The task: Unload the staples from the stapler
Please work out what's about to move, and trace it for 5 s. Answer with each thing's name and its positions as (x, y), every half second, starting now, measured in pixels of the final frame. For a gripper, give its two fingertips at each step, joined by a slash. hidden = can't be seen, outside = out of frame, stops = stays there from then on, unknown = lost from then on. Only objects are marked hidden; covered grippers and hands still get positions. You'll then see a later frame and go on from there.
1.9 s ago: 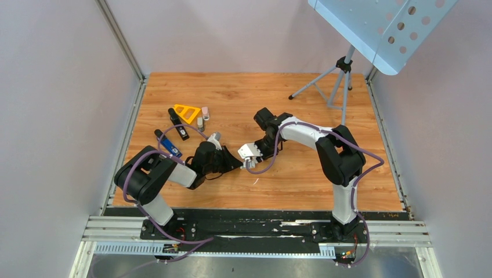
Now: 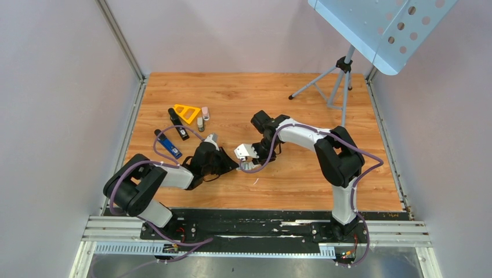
robot's left gripper: (237, 165)/(238, 165) (237, 166)/(238, 165) (236, 165)/(239, 164) (225, 162)/(237, 159) (210, 153)/(228, 163) (231, 153)/(240, 169) (235, 161)/(241, 174) (222, 159)/(235, 168) (218, 158)/(232, 162) (207, 152)/(223, 153) (183, 150)/(202, 146)
robot's right gripper: (262, 166)/(260, 161) (261, 166)/(259, 162) (260, 168)/(258, 163) (260, 168)/(258, 163) (260, 168)/(258, 163) (260, 168)/(257, 164) (259, 168)/(257, 164) (259, 169)/(257, 165) (261, 172)/(257, 163) (259, 171)/(256, 157) (246, 171)/(245, 158)

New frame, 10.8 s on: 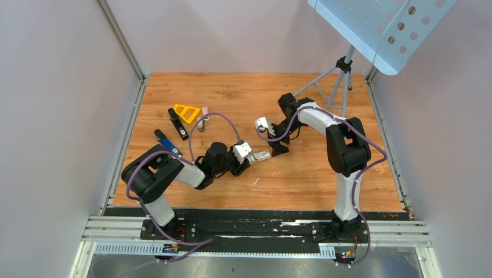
robot's left gripper: (246, 158)/(251, 165) (248, 159)/(252, 166) (249, 160)/(253, 167) (249, 160)/(253, 167) (250, 160)/(254, 168) (251, 161)/(254, 168) (251, 161)/(254, 169) (254, 163)/(257, 170) stops
robot's right gripper: (272, 156)/(268, 144) (270, 156)/(268, 145) (272, 159)/(267, 146) (270, 157)/(265, 147) (269, 157)/(265, 150) (270, 159)/(264, 150) (270, 158)/(266, 152) stops

